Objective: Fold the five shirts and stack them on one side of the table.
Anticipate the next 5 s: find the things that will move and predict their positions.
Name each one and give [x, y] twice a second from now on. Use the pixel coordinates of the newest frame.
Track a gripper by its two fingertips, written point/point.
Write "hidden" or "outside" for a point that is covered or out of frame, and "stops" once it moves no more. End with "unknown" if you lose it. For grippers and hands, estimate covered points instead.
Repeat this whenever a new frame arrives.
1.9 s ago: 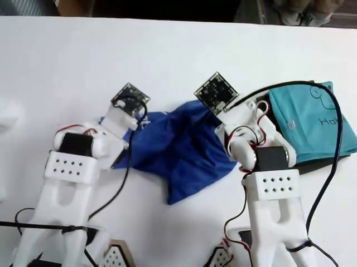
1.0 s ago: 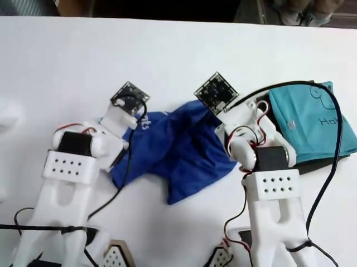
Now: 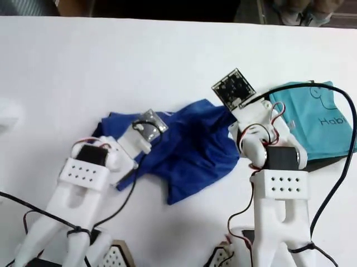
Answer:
blue T-shirt with white print: [169, 149] [168, 149] [170, 144] [174, 132] [179, 120] [195, 108] [212, 100] [195, 107] [180, 122] [204, 113] [191, 154]
left gripper: [115, 172]/[98, 155] [107, 168]/[98, 159] [100, 157]/[96, 153] [96, 137]/[92, 134] [93, 118]/[88, 114] [85, 110]/[80, 106] [88, 101]/[83, 98] [47, 89]/[43, 88] [9, 97]/[5, 98] [25, 131]/[18, 131] [15, 142]/[8, 141]
right gripper: [240, 120]/[244, 117] [240, 120]/[244, 117] [244, 108]/[248, 105] [253, 78]/[258, 74] [263, 47]/[269, 43] [301, 18]/[312, 16] [331, 2]/[345, 1] [340, 17]/[353, 15] [344, 38]/[355, 36] [343, 54]/[354, 51] [350, 87]/[356, 86]

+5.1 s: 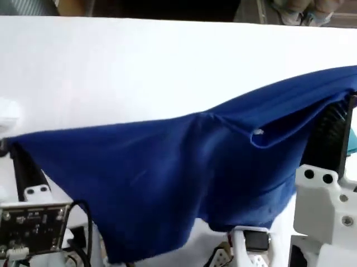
blue T-shirt with white print: [187, 165] [209, 136] [196, 131] [184, 126] [173, 123] [166, 126] [168, 140] [170, 155] [172, 157] [174, 159] [175, 160]
left gripper: [12, 143]/[4, 142] [37, 116]/[30, 113] [51, 110]/[44, 107] [64, 104]/[58, 101] [73, 96]/[68, 93] [78, 94]/[74, 91] [77, 119]/[73, 116] [77, 144]/[73, 141] [83, 163]/[78, 160] [88, 181]/[84, 178] [93, 196]/[87, 193]
right gripper: [351, 95]/[356, 93] [340, 86]/[351, 83] [312, 63]/[322, 59] [284, 39]/[292, 35] [258, 36]/[265, 32] [239, 50]/[244, 47] [242, 84]/[246, 81] [244, 118]/[249, 115] [247, 141]/[251, 138] [249, 165]/[254, 161] [251, 184]/[256, 180]

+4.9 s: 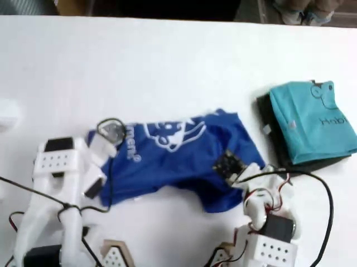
blue T-shirt with white print: [175, 160] [175, 160] [174, 160] [174, 160] [174, 160] [173, 159] [168, 155] [164, 151] stops
left gripper: [93, 196]/[88, 193] [94, 195]/[82, 191] [96, 195]/[75, 188] [103, 173]/[84, 167] [111, 152]/[92, 147] [114, 137]/[96, 133] [106, 128]/[88, 125] [104, 127]/[85, 124] [109, 138]/[90, 134] [112, 161]/[93, 157] [113, 171]/[94, 167]
right gripper: [251, 184]/[255, 180] [249, 184]/[259, 177] [247, 185]/[263, 174] [234, 162]/[250, 153] [222, 140]/[237, 133] [222, 127]/[236, 122] [234, 121]/[248, 117] [233, 119]/[247, 114] [224, 137]/[238, 130] [221, 168]/[234, 158] [215, 190]/[225, 178]

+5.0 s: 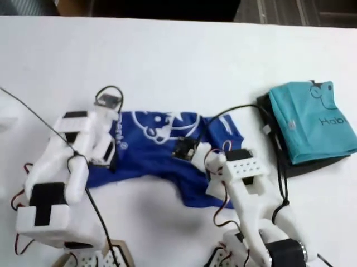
blue T-shirt with white print: [164, 151] [164, 151] [160, 149] [157, 149] [157, 149] [157, 149] [157, 149] [157, 148] [154, 145] [152, 142] [152, 142]
left gripper: [113, 171]/[94, 167] [113, 171]/[94, 167] [102, 165]/[83, 162] [91, 162]/[73, 161] [96, 177]/[77, 172] [107, 183]/[87, 177] stops
right gripper: [215, 190]/[225, 178] [216, 185]/[226, 171] [211, 205]/[218, 190] [209, 209]/[216, 194] [208, 209]/[214, 194] [207, 207]/[211, 198] [209, 204]/[211, 200] [213, 197]/[216, 192] [212, 172]/[215, 167] [211, 149]/[214, 145] [210, 140]/[214, 133]

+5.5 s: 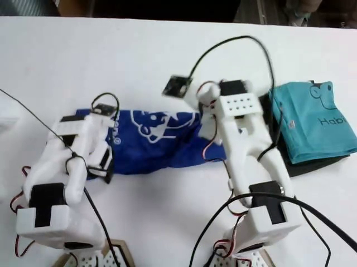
left gripper: [108, 182]/[88, 176] [108, 182]/[88, 176] [108, 182]/[88, 176] [103, 150]/[84, 146] [78, 132]/[59, 131] [83, 141]/[63, 140] [87, 149]/[67, 148] [83, 148]/[64, 148] [79, 147]/[61, 147] [76, 146]/[60, 146] [81, 147]/[63, 147]
right gripper: [209, 130]/[214, 122] [189, 141]/[195, 131] [170, 151]/[176, 140] [192, 133]/[201, 121] [229, 142]/[241, 132] [229, 144]/[241, 134] [229, 146]/[241, 136] [223, 147]/[235, 137] [218, 148]/[229, 137] [213, 148]/[224, 137] [212, 147]/[223, 136]

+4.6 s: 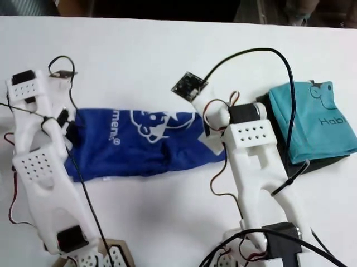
blue T-shirt with white print: [151, 143] [151, 143] [151, 143] [152, 143] [154, 144] [147, 142] [142, 138] [160, 137] [182, 136] stops
left gripper: [77, 146]/[60, 146] [81, 147]/[64, 147] [79, 144]/[64, 145] [85, 147]/[73, 147] [90, 150]/[83, 149] [80, 145]/[75, 144] [73, 127]/[69, 125] [126, 118]/[121, 116] [204, 129]/[200, 125] [223, 136]/[219, 132] [224, 131]/[213, 118]
right gripper: [212, 147]/[223, 136] [212, 147]/[223, 136] [212, 147]/[223, 136] [212, 147]/[223, 136] [212, 147]/[223, 136] [215, 147]/[227, 136] [234, 157]/[248, 146] [260, 182]/[274, 174] [271, 205]/[284, 200] stops

